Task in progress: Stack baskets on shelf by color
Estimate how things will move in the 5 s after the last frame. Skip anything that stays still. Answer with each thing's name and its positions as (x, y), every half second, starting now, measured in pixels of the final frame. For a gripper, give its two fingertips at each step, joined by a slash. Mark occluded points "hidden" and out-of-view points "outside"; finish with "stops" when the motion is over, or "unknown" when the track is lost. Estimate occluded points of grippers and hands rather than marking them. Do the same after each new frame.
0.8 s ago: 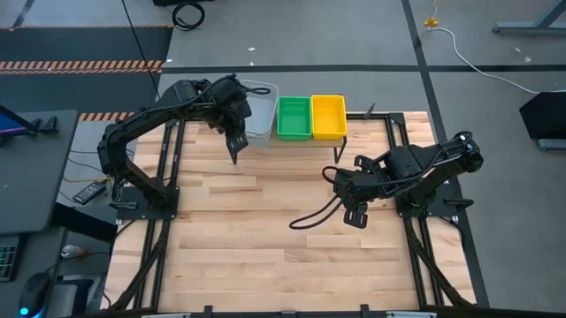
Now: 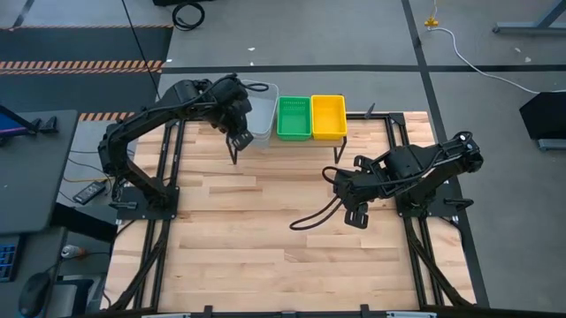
robot's left gripper: (246, 132)/(246, 132) (246, 131)/(247, 135) (244, 128)/(244, 140) (240, 120)/(241, 133) (243, 122)/(244, 135) (243, 129)/(245, 138) (243, 130)/(246, 136) (245, 129)/(248, 134) (243, 120)/(246, 126) (252, 140)/(254, 145) (239, 171)/(239, 172)
robot's right gripper: (344, 203)/(346, 192) (345, 204)/(347, 193) (347, 204)/(349, 193) (346, 201)/(348, 189) (344, 197)/(347, 186) (344, 197)/(346, 186) (342, 198)/(345, 186) (341, 198)/(344, 187) (337, 198)/(340, 187) (326, 181)/(328, 174) (329, 173)/(329, 173)

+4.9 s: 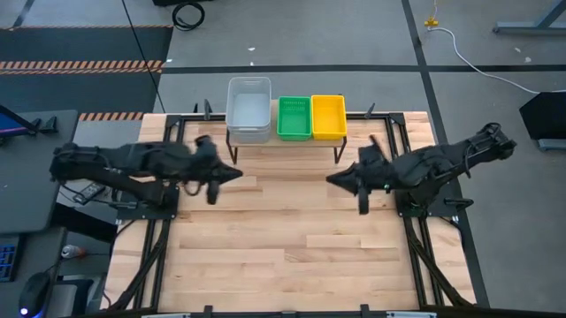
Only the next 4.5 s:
robot's left gripper: (245, 172)/(245, 173) (216, 157)/(216, 157) (229, 176)/(229, 176) (223, 182)/(223, 182) (219, 192)/(218, 192) stops
robot's right gripper: (324, 180)/(324, 180) (342, 153)/(342, 153) (344, 157)/(344, 157) (351, 161)/(351, 161) (343, 187)/(343, 186) (339, 177)/(339, 177) (340, 173)/(340, 172) stops

